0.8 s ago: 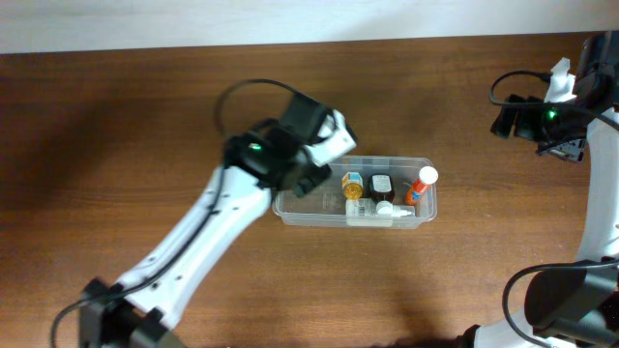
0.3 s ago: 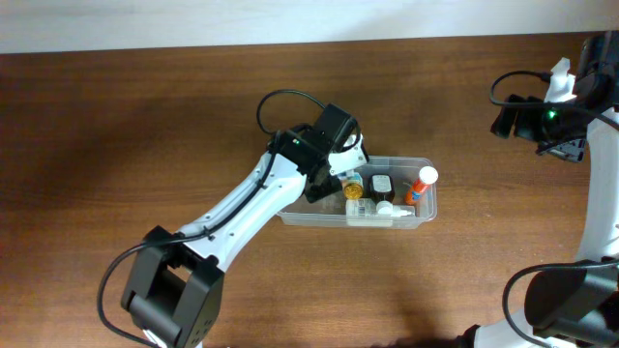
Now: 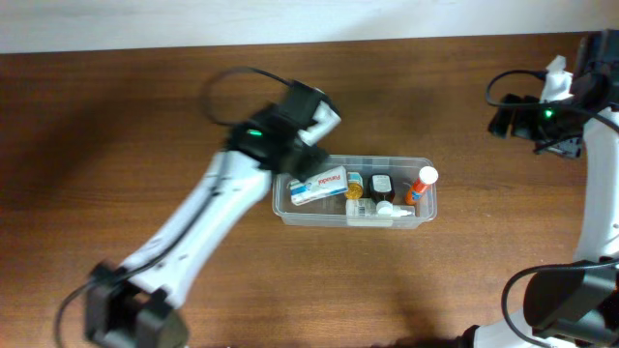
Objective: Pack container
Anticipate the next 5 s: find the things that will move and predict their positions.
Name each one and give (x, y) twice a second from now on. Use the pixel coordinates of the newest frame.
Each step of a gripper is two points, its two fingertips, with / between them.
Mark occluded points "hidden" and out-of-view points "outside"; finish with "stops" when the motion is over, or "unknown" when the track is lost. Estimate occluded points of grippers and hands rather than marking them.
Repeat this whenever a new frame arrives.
robot's left gripper: (269, 120)/(306, 153) (154, 124)/(207, 121) (152, 152)/(211, 150) (151, 231)/(208, 228) (151, 239)/(208, 236) (151, 240)/(208, 237) (151, 240)/(209, 237) (151, 240)/(209, 237) (151, 240)/(209, 237) (138, 254)/(196, 248) (139, 215)/(197, 214)
robot's right gripper: (488, 128)/(536, 142) (444, 132)/(494, 133) (458, 161)/(514, 160) (449, 236)/(502, 235) (447, 235)/(499, 234) (439, 216)/(492, 206) (434, 213)/(487, 203) stops

